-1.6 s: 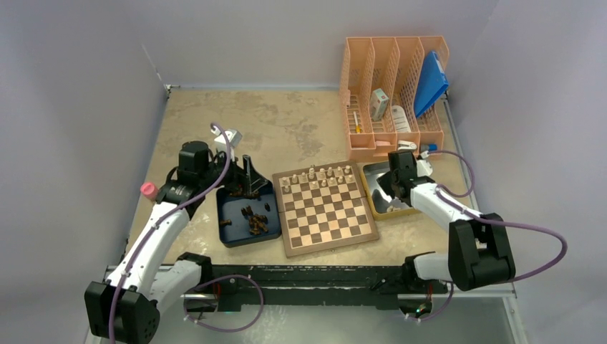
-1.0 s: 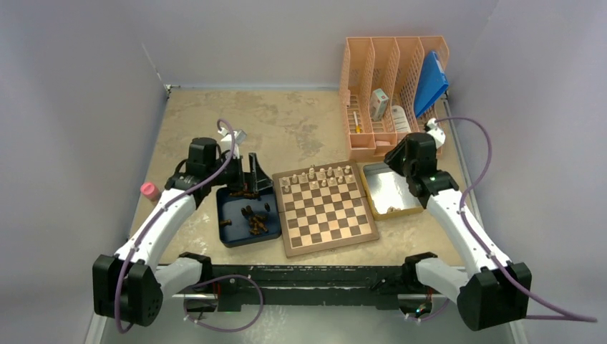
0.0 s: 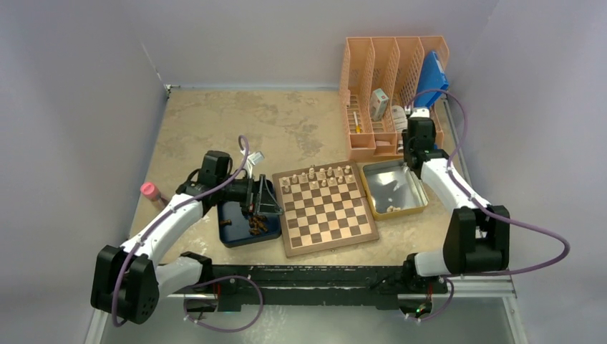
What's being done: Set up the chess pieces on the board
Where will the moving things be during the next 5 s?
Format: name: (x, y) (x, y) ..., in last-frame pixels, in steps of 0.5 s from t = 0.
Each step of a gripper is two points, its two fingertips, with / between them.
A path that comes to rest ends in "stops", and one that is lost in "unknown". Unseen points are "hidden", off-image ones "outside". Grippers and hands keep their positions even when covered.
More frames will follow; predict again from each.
yellow metal tin: (395, 188) (395, 188) (395, 188) (395, 188) (397, 189) (404, 194) (410, 195) (416, 197) (422, 195) (428, 185) (431, 166)
light wooden pawn: (392, 209) (392, 209) (392, 209) (392, 209) (393, 209) (398, 213) (402, 214) (406, 216) (411, 212) (415, 202) (416, 183)
robot's right gripper: (414, 153)/(424, 152) (416, 163)/(424, 162) (415, 159)/(423, 158) (411, 163)/(419, 161) (415, 168)/(417, 167) (430, 177)/(430, 177) (439, 181)/(439, 181) (447, 184)/(447, 184) (457, 183)/(457, 183) (464, 179)/(464, 179) (474, 162)/(474, 162)

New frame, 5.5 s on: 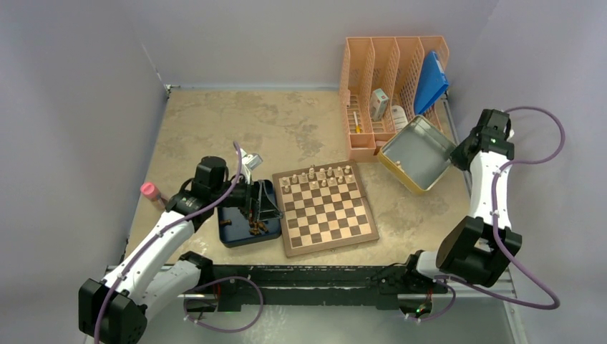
yellow metal tin: (417, 154) (427, 150) (426, 164) (425, 173) (422, 181) (421, 187) stops
light wooden pawn: (398, 164) (404, 150) (405, 156) (406, 162) (406, 170) (406, 177) (406, 179) (406, 179) (406, 179) hidden hidden
robot's right gripper: (456, 163)/(456, 163) (458, 173)/(458, 173) (446, 194)/(446, 194) (437, 204)/(437, 204) (433, 209)/(433, 209) (429, 217)/(429, 217) (440, 198)/(437, 210) (442, 166)/(449, 177) (412, 153)/(425, 151) (392, 178)/(403, 171) (396, 196)/(405, 187)

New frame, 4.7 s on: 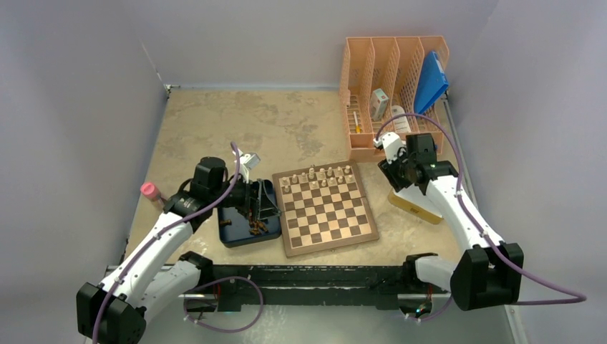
yellow metal tin: (421, 189) (421, 189) (423, 190) (415, 190) (409, 188) (406, 187) (405, 186) (403, 184) (401, 183) (398, 182) (396, 184)
robot's right gripper: (391, 182)/(401, 174) (397, 201)/(406, 191) (399, 196)/(400, 195) (390, 183)/(390, 183) (383, 177)/(383, 177) (378, 175)/(378, 175) (377, 170)/(377, 170) (375, 172)/(375, 172) (373, 166)/(373, 166) (367, 168)/(367, 168) (365, 169)/(366, 169)

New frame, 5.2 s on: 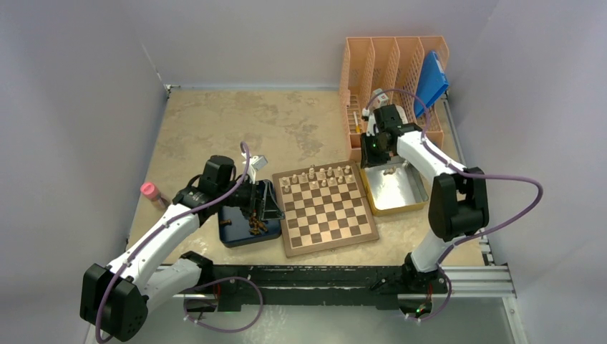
robot's left gripper: (272, 210)/(284, 215) (272, 210)/(284, 215) (271, 211)/(284, 216) (271, 211)/(284, 216) (271, 212)/(284, 216) (271, 212)/(284, 216) (269, 207)/(283, 211) (264, 203)/(281, 205) (254, 197)/(274, 198) (242, 196)/(263, 195) (236, 196)/(258, 195)
robot's right gripper: (362, 166)/(368, 165) (379, 141)/(384, 141) (395, 159)/(399, 160) (396, 161)/(401, 163) (394, 164)/(399, 166) (396, 168)/(397, 169) (404, 161)/(405, 161) (377, 156)/(378, 157) (306, 173)/(307, 173) (297, 179)/(299, 179) (296, 184)/(297, 184)

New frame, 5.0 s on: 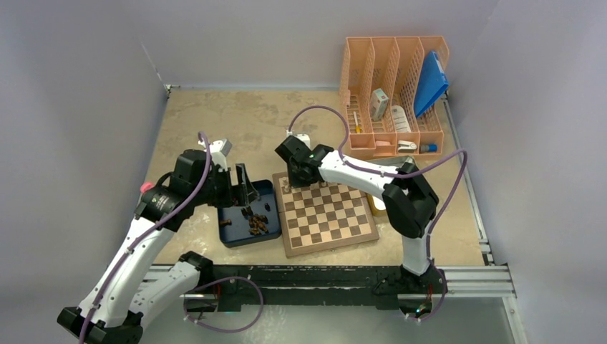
robot's right gripper: (296, 185)/(297, 184) (298, 186)/(299, 185) (297, 186)/(299, 185) (296, 186)/(298, 186) (293, 183)/(298, 182) (320, 156)/(325, 157) (390, 141)/(399, 146) (408, 152)/(414, 155) (402, 156)/(409, 157) (400, 163)/(407, 163) (398, 165)/(405, 165)

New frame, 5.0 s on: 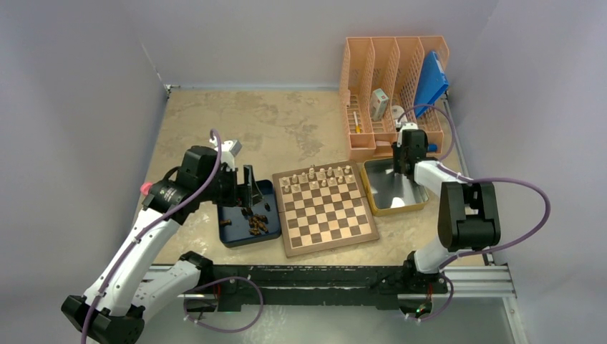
robot's right gripper: (398, 165)/(404, 165) (398, 165)/(403, 164) (399, 165)/(403, 164) (400, 165)/(402, 165) (398, 156)/(400, 156) (364, 147)/(366, 147) (306, 167)/(308, 166) (297, 176)/(299, 176) (303, 182)/(304, 181) stops

